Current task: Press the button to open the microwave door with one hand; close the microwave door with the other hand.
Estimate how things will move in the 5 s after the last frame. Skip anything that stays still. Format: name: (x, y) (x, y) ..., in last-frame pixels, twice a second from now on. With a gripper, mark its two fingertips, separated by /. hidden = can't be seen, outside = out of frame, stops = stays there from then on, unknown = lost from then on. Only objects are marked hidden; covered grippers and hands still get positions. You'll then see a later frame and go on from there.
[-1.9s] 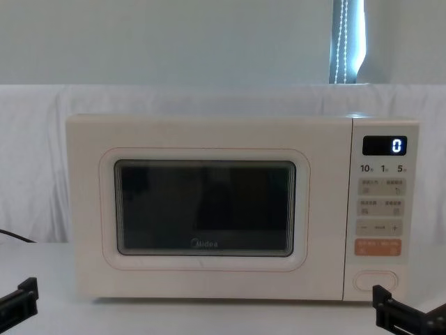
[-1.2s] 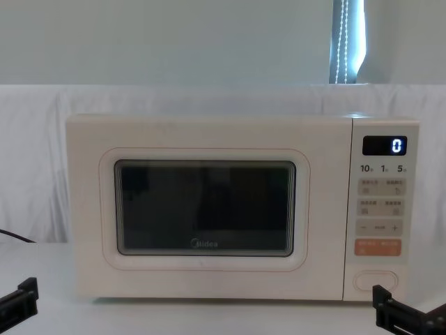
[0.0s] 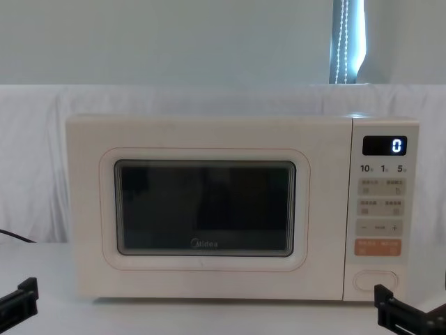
right black gripper: (378, 294)/(445, 281) (395, 291)/(435, 283) (408, 288)/(424, 284) (401, 284)/(414, 281) (394, 280)/(404, 278) (386, 277)/(394, 275) (383, 278)/(391, 276) (380, 279)/(387, 278) (375, 283)/(383, 282) stops

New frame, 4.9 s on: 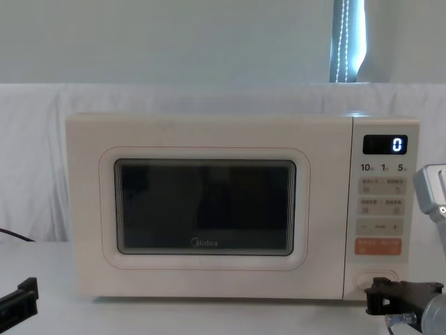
cream microwave door with dark window: (210, 207) (210, 207) (210, 207) (210, 207) (210, 207) (204, 215) (170, 226) (125, 226) (113, 226) stops
right black gripper: (376, 285)/(384, 284) (372, 283)/(380, 283) (372, 283)/(379, 282) (371, 282)/(379, 281) (370, 281)/(378, 280) (369, 279)/(377, 279) (372, 280)/(380, 279) (378, 283)/(385, 282) (393, 277)/(402, 276) (409, 271)/(421, 269) (420, 271)/(435, 266)

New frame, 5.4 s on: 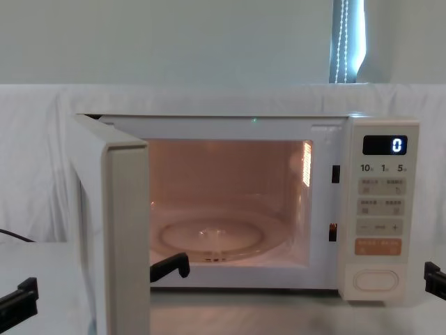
left black gripper: (33, 288)/(0, 278) (33, 288)/(0, 278) (33, 288)/(0, 278) (33, 288)/(0, 278) (33, 288)/(0, 278) (26, 287)/(0, 278) (20, 287)/(0, 278) (13, 287)/(0, 278) outside outside (25, 199)/(19, 197)

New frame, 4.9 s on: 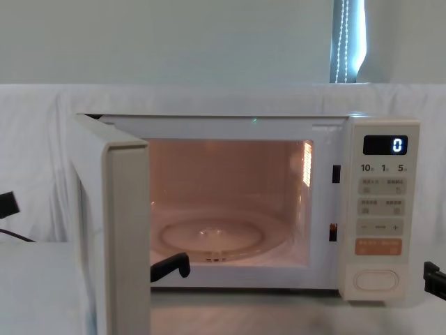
cream microwave door with dark window: (113, 226) (133, 226) (156, 226) (189, 226) (205, 224) (212, 220) (214, 216) (213, 213) (212, 209) stops
left black gripper: (15, 202)/(10, 201) (63, 183)/(58, 182) (111, 165)/(105, 164) (153, 156)/(148, 156) (180, 152)/(174, 152) (197, 150)/(191, 149) (209, 146)/(203, 146) (214, 143)/(208, 143) (214, 141)/(209, 141) (219, 142)/(214, 142) (221, 141)/(216, 141)

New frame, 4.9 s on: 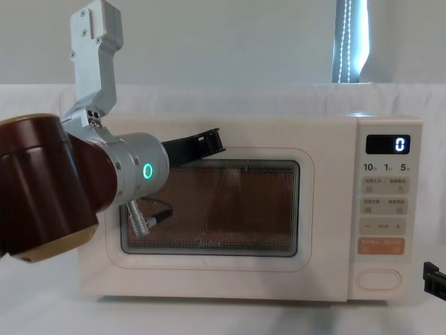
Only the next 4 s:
left black gripper: (222, 141)/(216, 141) (221, 141)/(215, 141) (211, 142)/(206, 142) (162, 152)/(157, 149) (98, 177)/(121, 167) (7, 220)/(69, 208) (0, 274)/(43, 254) stops

